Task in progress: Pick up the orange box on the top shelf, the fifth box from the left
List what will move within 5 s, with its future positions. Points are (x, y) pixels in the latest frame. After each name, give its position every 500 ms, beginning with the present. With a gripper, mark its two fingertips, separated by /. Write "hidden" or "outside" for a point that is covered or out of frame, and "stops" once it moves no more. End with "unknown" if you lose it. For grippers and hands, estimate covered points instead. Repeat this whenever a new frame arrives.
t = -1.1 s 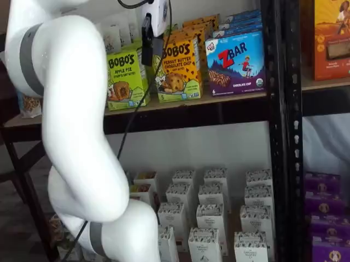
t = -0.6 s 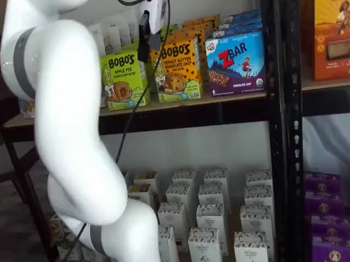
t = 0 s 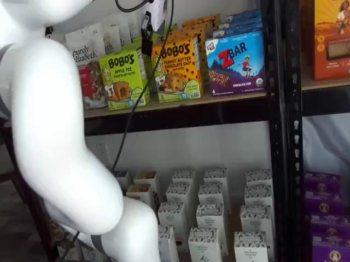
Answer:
gripper: (148, 53)/(159, 34) (155, 54)/(165, 33) (158, 55)/(168, 35) (160, 49)/(169, 28) (164, 42)/(173, 21) (173, 45)/(180, 25) (179, 44)/(186, 27) (182, 45)/(188, 30) (183, 47)/(188, 34) (184, 52)/(190, 39) (184, 53)/(190, 42)

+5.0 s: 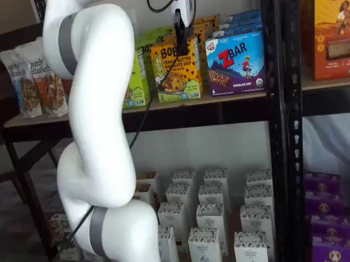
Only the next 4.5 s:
orange Bobo's peanut butter box: (177, 69) (177, 69) (177, 69) (177, 69) (177, 69) (177, 69) (177, 69) (176, 70) (170, 70) (160, 75)
gripper: (184, 53)/(190, 42) (185, 57)/(191, 45) (185, 59)/(191, 47) (185, 59)/(190, 50) (185, 58)/(189, 51) (184, 59)/(188, 51) (184, 59)/(187, 54) (184, 58)/(186, 54) (177, 57)/(180, 53) (167, 62)/(171, 59)

